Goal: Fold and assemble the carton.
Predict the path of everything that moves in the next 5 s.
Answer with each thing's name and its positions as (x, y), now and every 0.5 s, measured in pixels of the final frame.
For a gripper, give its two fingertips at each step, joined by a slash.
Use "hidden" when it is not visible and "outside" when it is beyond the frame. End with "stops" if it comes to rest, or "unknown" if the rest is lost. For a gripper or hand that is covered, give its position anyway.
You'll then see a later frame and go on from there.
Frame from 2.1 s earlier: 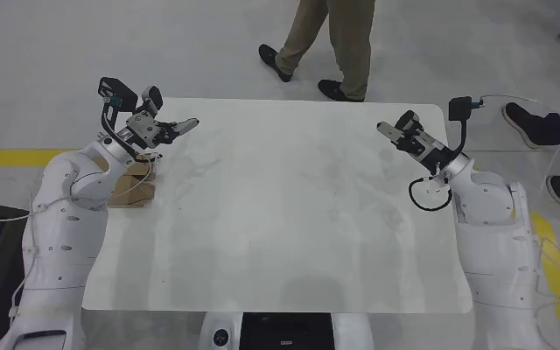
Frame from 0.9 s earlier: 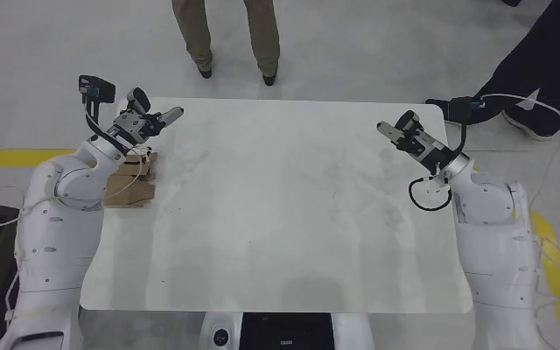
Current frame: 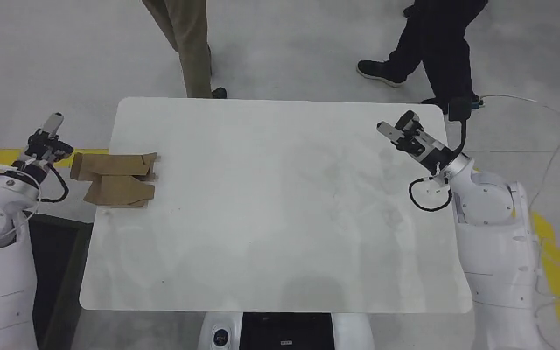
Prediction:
brown cardboard carton: (115, 178) (115, 178) (116, 178) (116, 174) (115, 132) (166, 121) (218, 139) (242, 159) (247, 172) stops
robot's left gripper: (61, 142)/(56, 113) (49, 180)/(33, 144) (79, 188)/(66, 153) (82, 162)/(80, 156) (65, 112)/(65, 111) (138, 74)/(137, 74) (210, 94)/(210, 94) (237, 115)/(237, 115) (249, 124)/(249, 124) stops
robot's right gripper: (378, 126)/(396, 115) (378, 126)/(396, 115) (378, 126)/(396, 115) (378, 126)/(396, 115) (378, 126)/(396, 115) (378, 126)/(396, 115) (378, 126)/(396, 115) (370, 130)/(386, 120) (325, 157)/(317, 143) (288, 157)/(280, 145) (266, 161)/(262, 152)

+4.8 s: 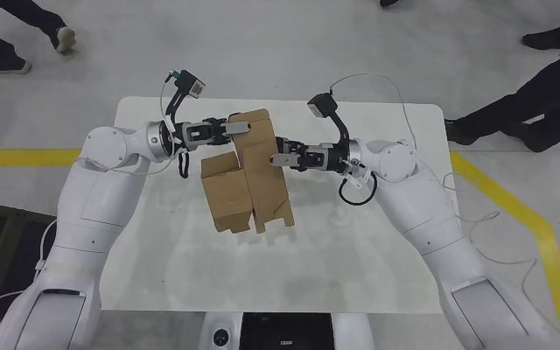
brown cardboard carton: (249, 174) (248, 175) (265, 145) (278, 115) (276, 108) (277, 107) (270, 111) (270, 132) (270, 152) (271, 164) (276, 141)
robot's left gripper: (251, 126)/(251, 126) (251, 127)/(251, 127) (234, 96)/(222, 92) (229, 110)/(227, 110) (235, 120)/(230, 112) (240, 115)/(240, 115) (232, 113)/(232, 113) (230, 149)/(230, 149) (233, 157)/(233, 157) (233, 157)/(233, 157) (221, 120)/(222, 109)
robot's right gripper: (274, 161)/(268, 150) (259, 158)/(259, 158) (271, 140)/(270, 140) (300, 100)/(300, 100) (297, 96)/(297, 96) (300, 95)/(300, 95) (316, 104)/(313, 109) (333, 142)/(322, 145) (318, 159)/(308, 159) (305, 156)/(305, 156) (312, 136)/(312, 136)

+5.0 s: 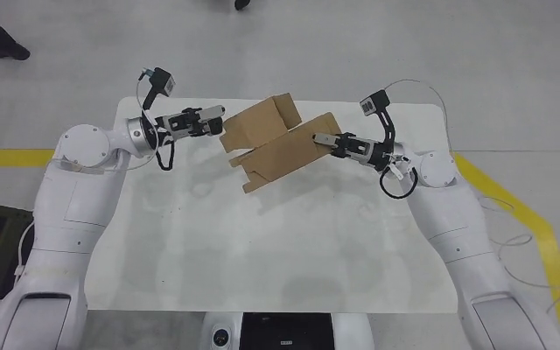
brown cardboard carton: (276, 141) (278, 129) (277, 121) (268, 123) (269, 125) (264, 127) (260, 128) (247, 129) (234, 131) (243, 141) (250, 153)
robot's left gripper: (221, 120)/(222, 109) (224, 115)/(221, 92) (221, 117)/(213, 87) (226, 121)/(219, 92) (222, 118)/(208, 83) (225, 116)/(210, 80) (226, 113)/(219, 88) (224, 109)/(223, 104) (219, 104)/(218, 103) (232, 116)/(232, 116) (241, 130)/(241, 130)
robot's right gripper: (312, 136)/(312, 136) (307, 123)/(307, 124) (311, 123)/(311, 123) (300, 124)/(300, 124) (302, 125)/(302, 125) (296, 126)/(296, 127) (293, 128)/(293, 128) (290, 128)/(290, 128) (301, 126)/(305, 131) (313, 127)/(295, 131) (279, 140)/(272, 143)

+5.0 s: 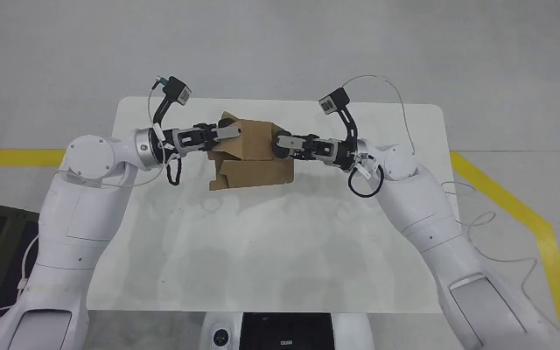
brown cardboard carton: (250, 153) (253, 154) (259, 157) (262, 161) (267, 163) (276, 157) (280, 156) (281, 157) (284, 158) (290, 161) (289, 163)
robot's left gripper: (241, 130)/(241, 130) (245, 131)/(245, 131) (244, 133)/(244, 133) (244, 138)/(244, 138) (244, 139)/(244, 139) (237, 140)/(226, 131) (239, 138)/(221, 121) (239, 134)/(220, 117) (239, 134)/(221, 117) (249, 148)/(233, 128) (259, 150)/(241, 131)
robot's right gripper: (279, 140)/(272, 143) (274, 142)/(269, 145) (277, 141)/(271, 144) (268, 145)/(264, 148) (270, 151)/(270, 151) (280, 147)/(280, 147) (283, 149)/(283, 149) (285, 149)/(285, 149) (285, 149)/(285, 149) (294, 153)/(294, 153) (290, 153)/(290, 153)

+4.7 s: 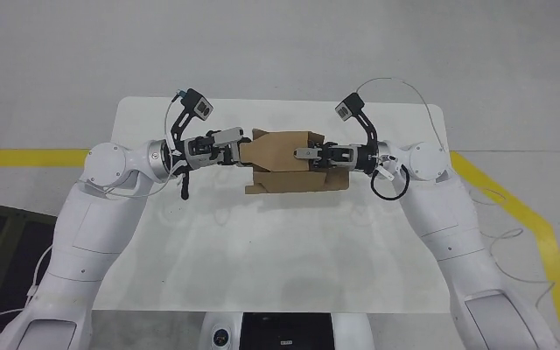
brown cardboard carton: (293, 162) (286, 164) (281, 166) (286, 166) (293, 170) (290, 181) (293, 165) (296, 149) (296, 135) (286, 125) (292, 131)
robot's left gripper: (255, 150)/(239, 132) (262, 153)/(241, 131) (272, 157)/(258, 141) (269, 148)/(253, 131) (262, 153)/(251, 136) (265, 151)/(254, 134) (266, 149)/(256, 133) (272, 155)/(264, 140) (277, 160)/(269, 145) stops
robot's right gripper: (294, 153)/(294, 153) (287, 154)/(287, 154) (275, 158)/(275, 158) (286, 154)/(286, 154) (293, 163)/(293, 163) (287, 177)/(287, 178) (299, 155)/(299, 155) (302, 140)/(302, 140) (299, 127)/(299, 127) (287, 128)/(287, 128) (286, 131)/(286, 131)

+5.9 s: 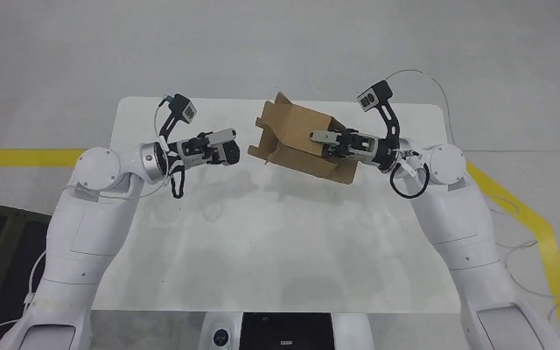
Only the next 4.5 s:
brown cardboard carton: (303, 141) (297, 142) (290, 150) (283, 152) (291, 136) (289, 134) (284, 143) (281, 146) (283, 152) (279, 171)
robot's left gripper: (238, 150)/(232, 132) (241, 161)/(246, 143) (250, 163)/(256, 144) (253, 162)/(257, 142) (252, 162)/(255, 143) (251, 173)/(257, 158) (251, 167)/(254, 150) (254, 168)/(258, 151) (240, 158)/(243, 138) (237, 159)/(240, 136)
robot's right gripper: (310, 134)/(310, 134) (304, 137)/(303, 137) (293, 148)/(293, 148) (288, 153)/(287, 154) (293, 140)/(293, 140) (293, 130)/(293, 130) (285, 148)/(284, 148) (284, 148)/(284, 148) (290, 148)/(289, 148) (281, 174)/(281, 174)

